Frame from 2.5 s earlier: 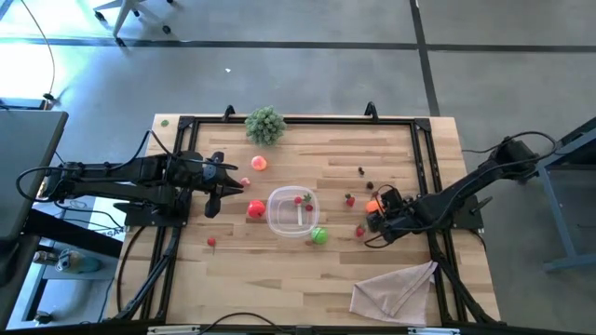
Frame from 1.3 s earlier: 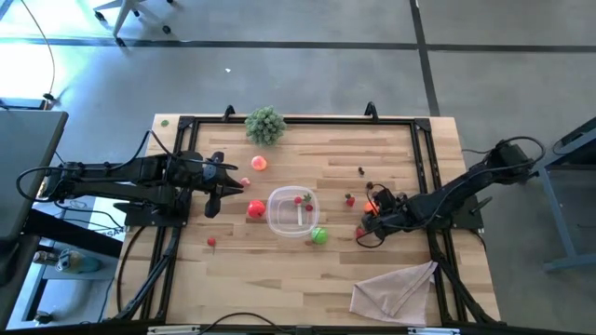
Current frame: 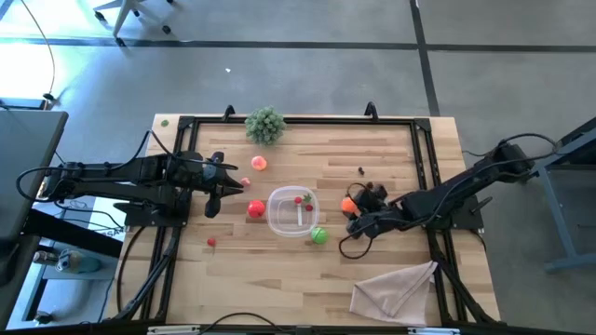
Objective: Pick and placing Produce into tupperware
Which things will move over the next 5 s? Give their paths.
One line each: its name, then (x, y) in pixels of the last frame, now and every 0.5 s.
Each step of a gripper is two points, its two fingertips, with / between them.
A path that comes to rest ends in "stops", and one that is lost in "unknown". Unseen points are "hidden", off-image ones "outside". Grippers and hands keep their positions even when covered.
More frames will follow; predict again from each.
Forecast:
orange: (349, 204) (321, 200) (293, 196) (285, 211) (288, 213) (289, 212) (289, 212) (290, 212) hidden (290, 212) (290, 212)
robot's right gripper: (342, 212)/(350, 201) (319, 204)/(324, 187) (290, 208)/(291, 193) (284, 220)/(286, 207) (288, 221)/(289, 208) (290, 221)/(290, 208) (289, 222)/(290, 207) (291, 219)/(291, 204) (315, 224)/(317, 207) (350, 212)/(357, 197) (370, 181)/(382, 171)

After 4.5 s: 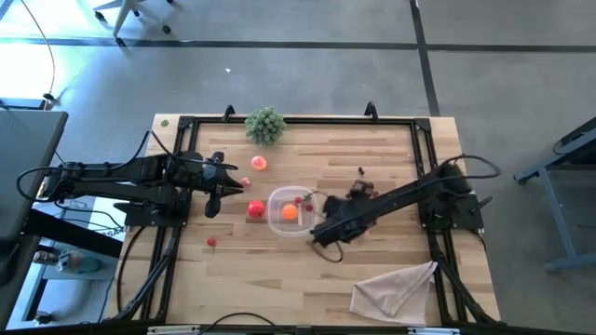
robot's right gripper: (350, 212)/(357, 197) (370, 181)/(382, 171) (361, 164)/(372, 160) (356, 171)/(365, 167) (353, 173)/(361, 169) (353, 173)/(361, 169) (355, 170)/(359, 169) (357, 168)/(359, 167) (344, 165)/(346, 164) (313, 176)/(315, 173) (300, 206)/(301, 204)

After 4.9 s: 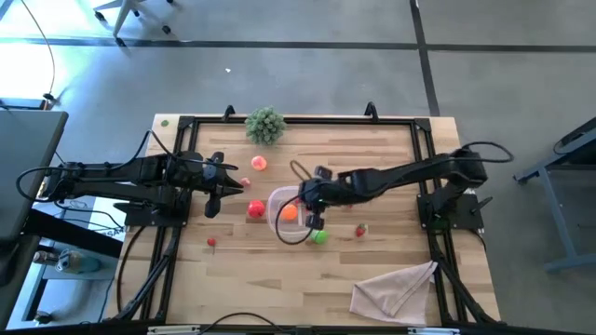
robot's right gripper: (302, 201)/(303, 199) (302, 210)/(303, 208) (302, 212)/(302, 210) (302, 212)/(302, 208) (302, 211)/(302, 207) (302, 211)/(302, 206) (301, 209)/(302, 204) (303, 206)/(305, 198) (330, 172)/(333, 165) (371, 165)/(376, 159) (364, 175)/(370, 171)

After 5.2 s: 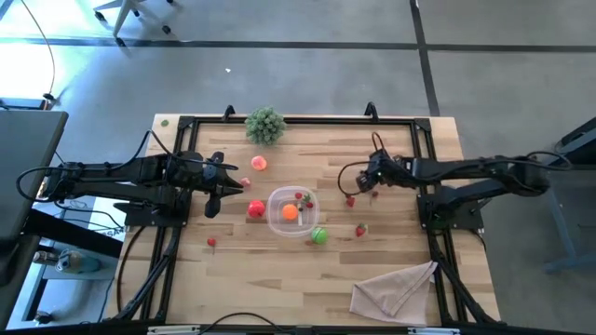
robot's right gripper: (363, 173)/(370, 170) (358, 174)/(367, 169) (355, 177)/(364, 172) (356, 176)/(361, 173) (358, 175)/(360, 174) (358, 174)/(360, 173) (335, 167)/(337, 165) (306, 178)/(306, 174) (293, 205)/(294, 202) (299, 206)/(299, 203) (302, 206)/(302, 203)

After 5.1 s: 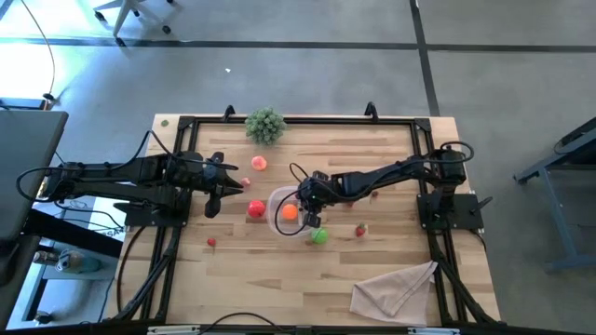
robot's right gripper: (302, 206)/(302, 203) (302, 206)/(303, 203) (302, 206)/(303, 200) (317, 181)/(319, 175) (367, 158)/(371, 154) (377, 184)/(381, 181) (370, 185)/(376, 180) (366, 186)/(376, 180) (364, 190)/(373, 184) (363, 190)/(371, 184) (362, 189)/(368, 186)

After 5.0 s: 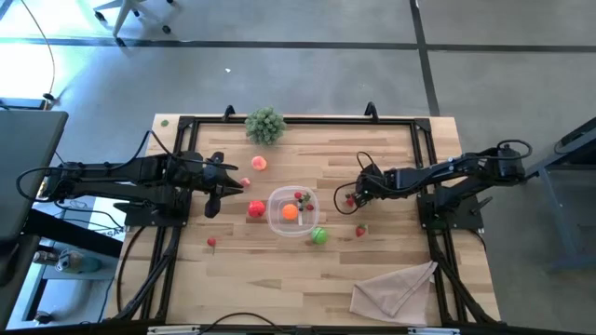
robot's right gripper: (362, 189)/(368, 186) (363, 189)/(367, 186) (363, 188)/(368, 186) (363, 188)/(367, 185) (361, 187)/(365, 185) (327, 177)/(329, 173) (299, 182)/(300, 176) (297, 208)/(297, 203) (301, 206)/(302, 201) (302, 204)/(304, 197) (298, 203)/(299, 195)

